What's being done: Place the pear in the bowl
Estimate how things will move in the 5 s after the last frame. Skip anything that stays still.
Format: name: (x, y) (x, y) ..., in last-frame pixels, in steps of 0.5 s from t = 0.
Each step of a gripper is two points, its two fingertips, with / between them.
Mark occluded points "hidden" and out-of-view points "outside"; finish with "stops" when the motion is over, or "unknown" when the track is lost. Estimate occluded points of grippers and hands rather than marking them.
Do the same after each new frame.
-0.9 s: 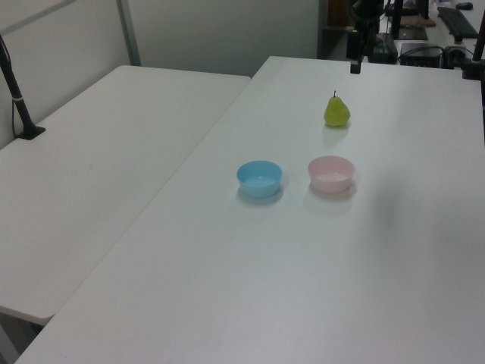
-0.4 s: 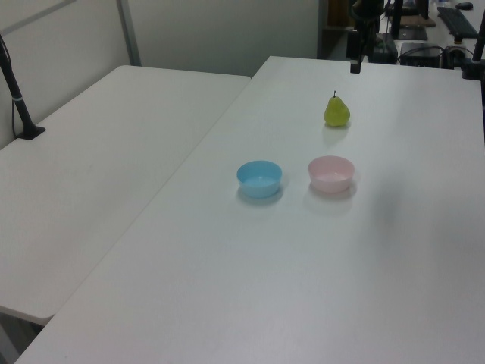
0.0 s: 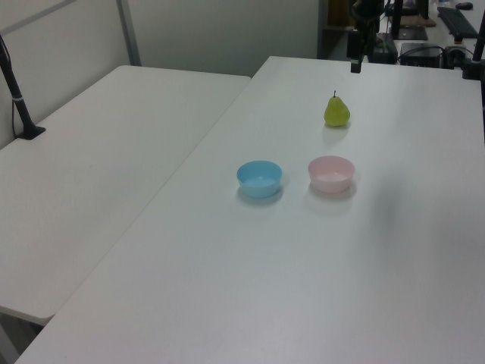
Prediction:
green pear: (336, 113) (336, 113) (336, 113) (336, 113) (336, 113) (335, 107) (337, 103) (336, 128) (332, 154) (331, 165) (334, 168)
gripper: (368, 56)/(356, 72) (368, 47)/(361, 62) (355, 66)/(350, 81) (344, 91)/(340, 107) (339, 103)/(335, 117) (337, 103)/(334, 114) (338, 96)/(336, 106) (336, 121)/(334, 132) (333, 148)/(331, 161) (330, 157)/(327, 170) (329, 140)/(323, 158)

